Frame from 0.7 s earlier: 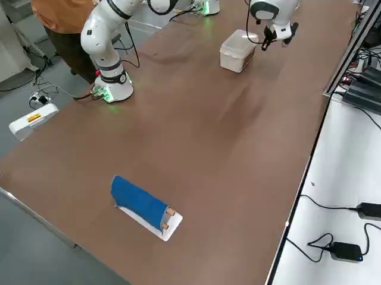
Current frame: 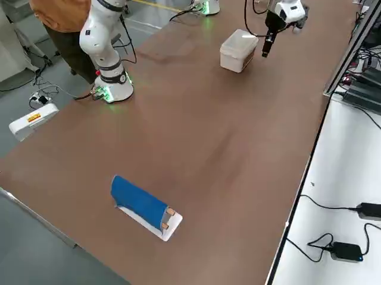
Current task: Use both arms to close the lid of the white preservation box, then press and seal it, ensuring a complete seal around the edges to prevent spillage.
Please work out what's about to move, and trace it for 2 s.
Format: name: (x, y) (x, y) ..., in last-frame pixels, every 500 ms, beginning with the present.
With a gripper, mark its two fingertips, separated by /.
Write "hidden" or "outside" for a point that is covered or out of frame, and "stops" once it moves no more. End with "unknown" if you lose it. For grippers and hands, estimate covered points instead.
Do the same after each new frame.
black robot gripper: (264, 57)/(270, 45) (243, 61)/(255, 47) (225, 60)/(240, 46) (210, 56)/(227, 42) (198, 53)/(215, 40)

